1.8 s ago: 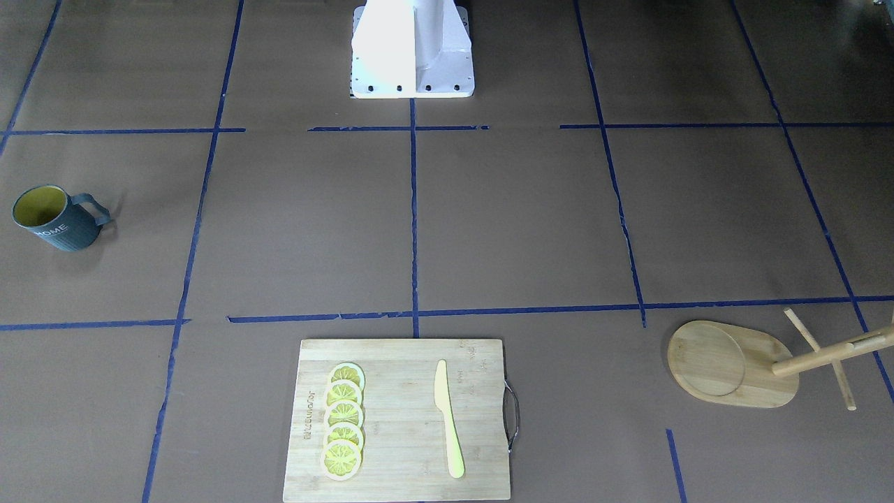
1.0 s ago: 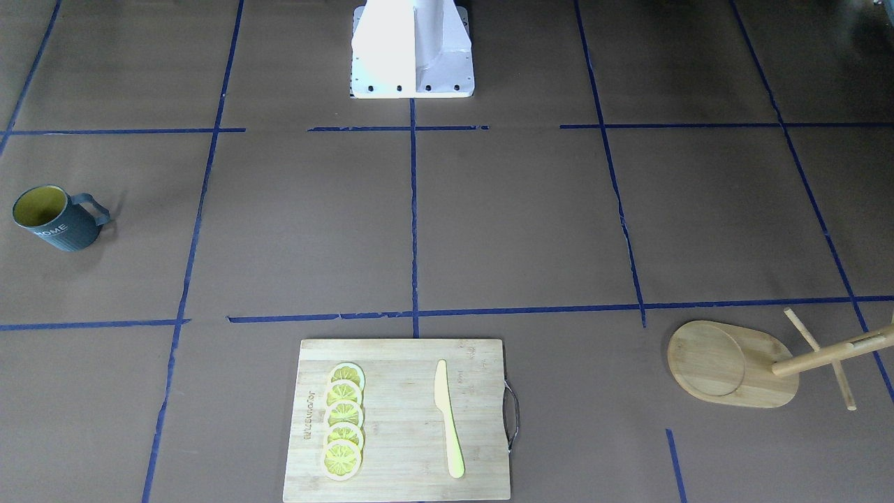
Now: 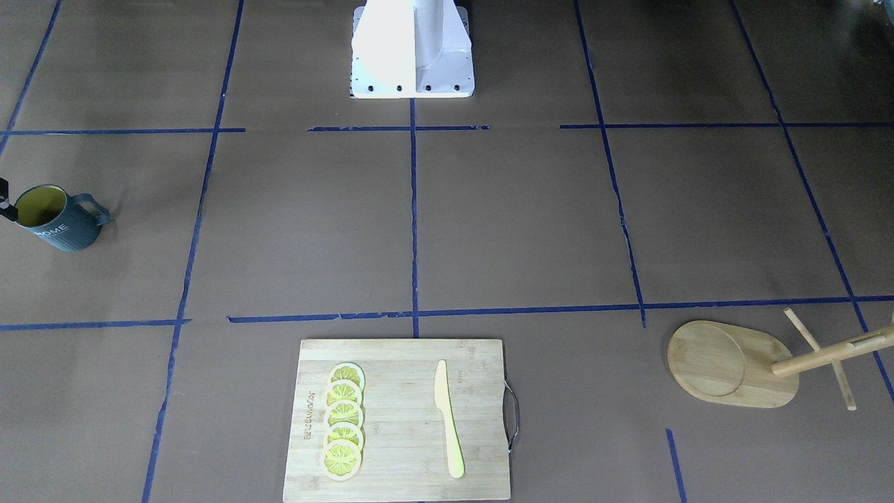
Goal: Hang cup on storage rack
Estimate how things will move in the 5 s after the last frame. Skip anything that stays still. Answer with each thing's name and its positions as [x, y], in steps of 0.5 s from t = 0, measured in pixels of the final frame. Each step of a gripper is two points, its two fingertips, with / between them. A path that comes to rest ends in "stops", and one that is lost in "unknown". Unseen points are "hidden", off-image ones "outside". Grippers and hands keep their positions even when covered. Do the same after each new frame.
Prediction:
blue mug: [60, 219] [60, 219] [64, 218] [79, 214] [94, 210] [174, 205] [301, 200] [368, 196] [432, 191] stops
robot's right gripper: [10, 217]/outside [36, 208]/outside [51, 211]/outside [48, 221]/[20, 230] [46, 223]/[44, 223] [142, 215]/[139, 215] [304, 199]/[301, 199] [392, 188]/[390, 188] [411, 202]/[408, 202] [418, 185]/[382, 190] [361, 175]/[301, 184]

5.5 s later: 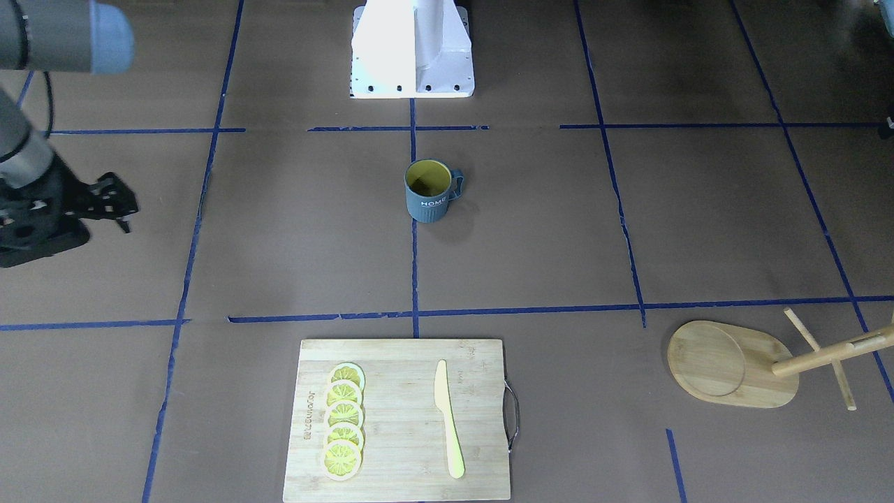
blue mug: [432, 191] [432, 191] [432, 191] [432, 191] [432, 191] [431, 192] [430, 192] [430, 192] [426, 189] [418, 178] [437, 195]
robot's left gripper: outside/[881, 135] outside/[889, 156] [864, 190]/[813, 167] [686, 207]/[651, 169] [556, 197]/[531, 156] [480, 191]/[457, 154] [459, 202]/[437, 166] [461, 210]/[440, 177] [450, 201]/[443, 190] [440, 186]/[435, 178] [445, 189]/[437, 180]
robot's right gripper: [120, 230]/[48, 250] outside outside outside stops

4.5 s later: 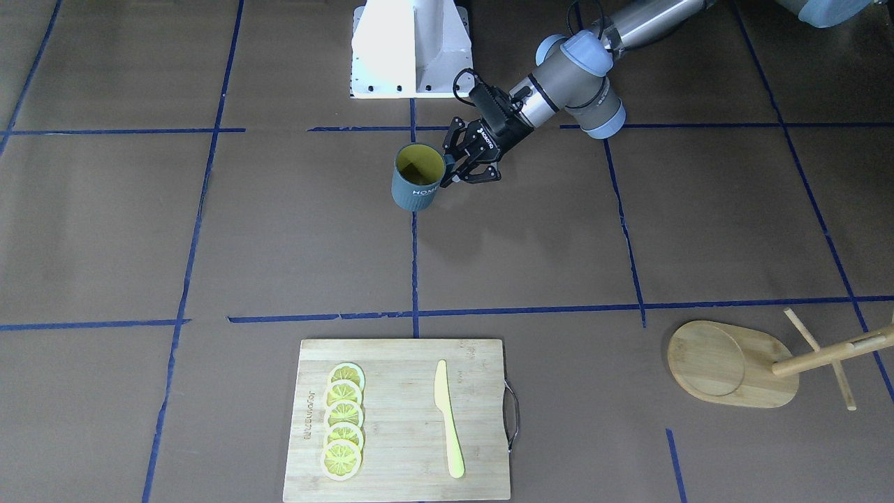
blue mug: [418, 177] [444, 198] [527, 232] [610, 267] [713, 309] [793, 338] [830, 345] [834, 343] stops
robot's left gripper: [439, 185]/[434, 177] [446, 190]/[439, 182] [473, 201]/[468, 196] [552, 221]/[557, 218] [675, 271]/[689, 271] [771, 307]/[790, 307] [793, 308]/[811, 308] [802, 308]/[819, 308] [806, 307]/[823, 308] [803, 306]/[822, 307] [782, 286]/[855, 286]

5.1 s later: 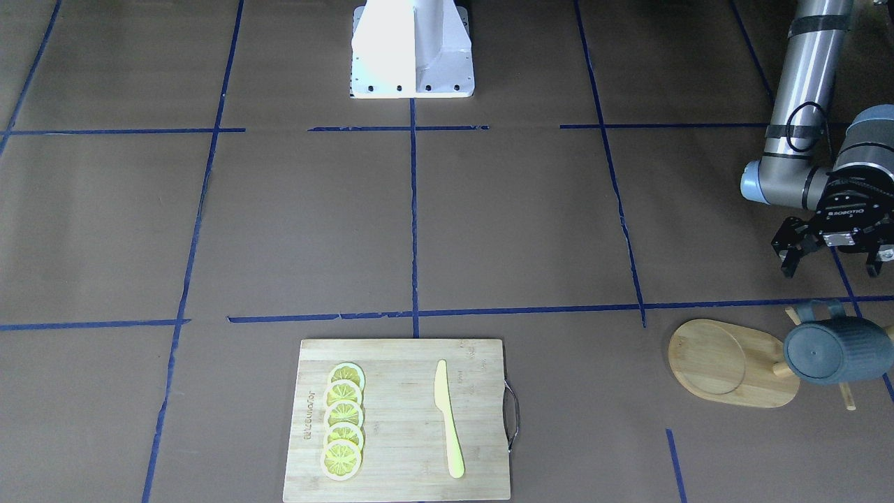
robot's left gripper: [785, 275]/[863, 274] [796, 221]/[864, 203] [761, 216]/[793, 185] [837, 198]/[833, 155] outside/[863, 164] outside outside outside outside outside outside

